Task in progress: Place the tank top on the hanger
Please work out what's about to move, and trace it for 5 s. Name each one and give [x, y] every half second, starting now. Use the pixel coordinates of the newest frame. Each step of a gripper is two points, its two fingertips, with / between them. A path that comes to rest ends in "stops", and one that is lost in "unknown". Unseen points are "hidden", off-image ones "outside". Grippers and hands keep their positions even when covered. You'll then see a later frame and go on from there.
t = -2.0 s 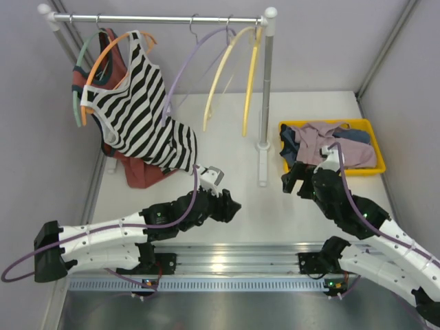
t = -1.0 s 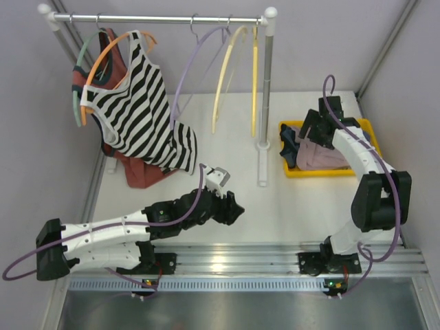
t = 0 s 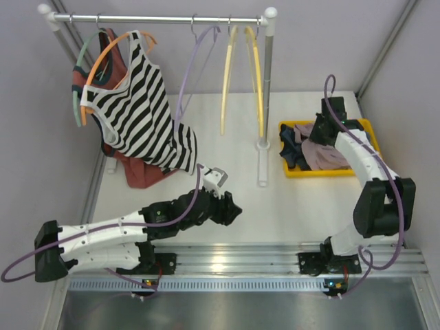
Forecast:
pink tank top: [327, 146] [317, 138] [299, 172] [259, 207] [252, 214] [253, 214] [253, 214] [251, 209] [255, 200] [264, 179] [252, 181]
purple hanger: [195, 70] [196, 71] [196, 71] [197, 71] [198, 71] [198, 71] [199, 71] [201, 71] stops
robot's left gripper: [230, 203]/[241, 209] [227, 200]/[238, 206] [222, 194]/[233, 200] [212, 201]/[224, 203] [203, 210]/[217, 209] [203, 206]/[216, 204] [212, 205]/[218, 205] [212, 192]/[212, 192] [206, 173]/[206, 173] [208, 146]/[208, 146] [190, 115]/[190, 115]
robot's right gripper: [314, 140]/[314, 140] [343, 92]/[343, 92] [307, 131]/[307, 131] [251, 215]/[251, 215] [257, 213]/[271, 213] [276, 192]/[287, 196] [276, 198]/[280, 199] [285, 185]/[285, 185] [301, 163]/[302, 163] [322, 131]/[323, 131] [310, 104]/[310, 104]

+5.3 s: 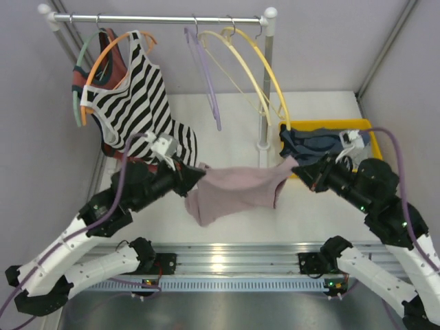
pink tank top: [238, 190] [240, 206] stops
purple hanger: [205, 71] [206, 71] [206, 71] [206, 70] [208, 70] [206, 70] [202, 71] [198, 71] [193, 70] stops
robot's left gripper: [205, 171]/[205, 171] [212, 217]/[213, 217] [201, 191]/[210, 192] [181, 110]/[195, 109] [201, 70]/[221, 69] [195, 61]/[215, 60] [196, 68]/[212, 68] [191, 72]/[202, 72] [182, 71]/[191, 71] [183, 71]/[189, 71] [188, 74]/[192, 74]
robot's right gripper: [293, 167]/[293, 167] [280, 216]/[280, 216] stops

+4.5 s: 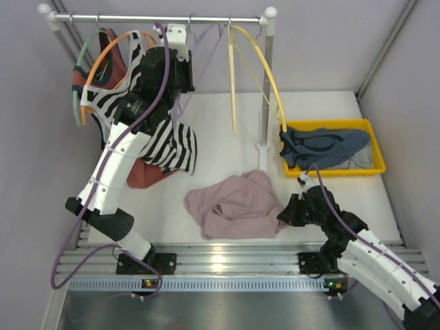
purple hanger: [194, 69] [192, 70] [190, 70] [185, 61] [179, 78] [186, 140] [201, 177] [211, 189] [220, 202] [219, 207] [218, 210]
robot's left gripper: [183, 71]/[189, 71] [188, 74]/[192, 74] [187, 74]/[191, 75] [181, 67]/[185, 67] [173, 81]/[176, 82] [175, 145]/[178, 147] [189, 180]/[191, 182] [198, 190]/[199, 192] [209, 202]/[210, 204] [208, 206]/[209, 208] [208, 210]/[209, 212]
robot's right gripper: [278, 217]/[279, 217] [278, 217]/[279, 217] [278, 217]/[279, 217] [278, 217]/[279, 217] [278, 217]/[279, 217] [281, 214]/[287, 215] [281, 204]/[289, 205] [276, 219]/[277, 219] [277, 231]/[280, 232] [275, 218]/[283, 220] [277, 214]/[281, 215]

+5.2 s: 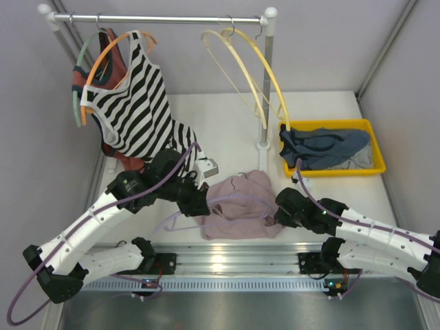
purple hanger: [218, 211] [218, 212] [216, 213] [217, 211] [223, 209] [227, 207] [234, 207] [246, 204] [257, 206] [260, 206] [261, 209]
robot's left gripper: [208, 211]/[210, 213] [208, 211]/[210, 213] [205, 213]/[207, 215] [206, 214]/[207, 216] [211, 205]/[212, 207] [214, 207]/[215, 210] [223, 207]/[224, 210] [238, 205]/[239, 207] [250, 205]/[251, 207] [255, 205]/[256, 206] [258, 206]/[259, 208]
robot's right gripper: [276, 216]/[280, 217] [276, 221]/[282, 222] [279, 224]/[279, 224] [280, 222]/[281, 223] [281, 211]/[281, 211] [283, 203]/[283, 203] [283, 197]/[283, 197] [284, 188]/[284, 188] [279, 189]/[288, 189] [272, 185]/[283, 185] [271, 186]/[275, 186]

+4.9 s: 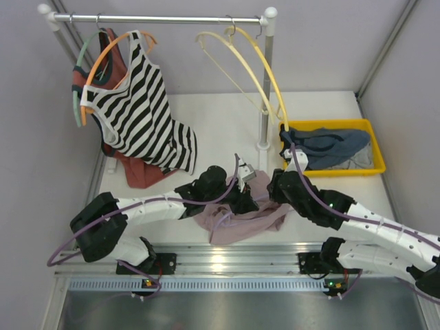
robot's left gripper: [258, 206]/[259, 208] [258, 202]/[261, 205] [255, 186]/[263, 192] [221, 174]/[235, 174] [214, 204]/[226, 203] [218, 213]/[227, 212] [223, 216]/[223, 216] [217, 219]/[227, 218] [223, 222]/[223, 222] [221, 223]/[221, 223] [223, 218]/[223, 218]
robot's right gripper: [269, 186]/[276, 185] [274, 187]/[275, 187] [273, 189]/[274, 189] [276, 191]/[277, 191] [277, 192]/[278, 192] [278, 193]/[279, 193] [280, 193]/[280, 193] [280, 193]/[281, 193] [281, 193]/[282, 193] [289, 192]/[289, 192] [289, 192]/[290, 192]

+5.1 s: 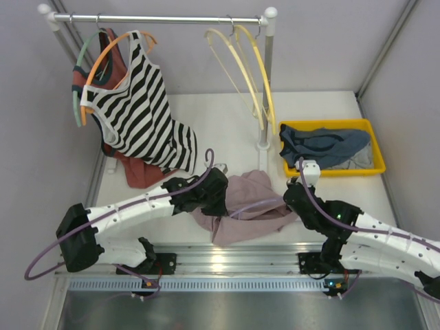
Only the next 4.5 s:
pink tank top: [243, 209] [240, 206] [236, 203] [235, 203] [235, 203] [235, 203] [236, 202] stops
purple hanger: [266, 210] [262, 206] [253, 201] [250, 200] [250, 200] [250, 200] [249, 199] [245, 197] [237, 193] [232, 190]
robot's left gripper: [226, 214]/[226, 214] [231, 203]/[231, 203] [233, 194]/[233, 194] [222, 184]/[237, 189] [224, 183]/[237, 196] [230, 191]/[241, 205] [236, 203]/[239, 209] [234, 208]/[235, 210] [226, 207]/[228, 209] [217, 203]/[219, 206]
robot's right gripper: [288, 191]/[289, 191] [282, 187]/[283, 187] [268, 182]/[269, 182] [263, 182]/[263, 182] [263, 180]/[264, 180] [264, 180]/[264, 180] [264, 178]/[265, 178] [258, 178]/[264, 177] [257, 174]/[273, 172] [273, 171]/[288, 169]

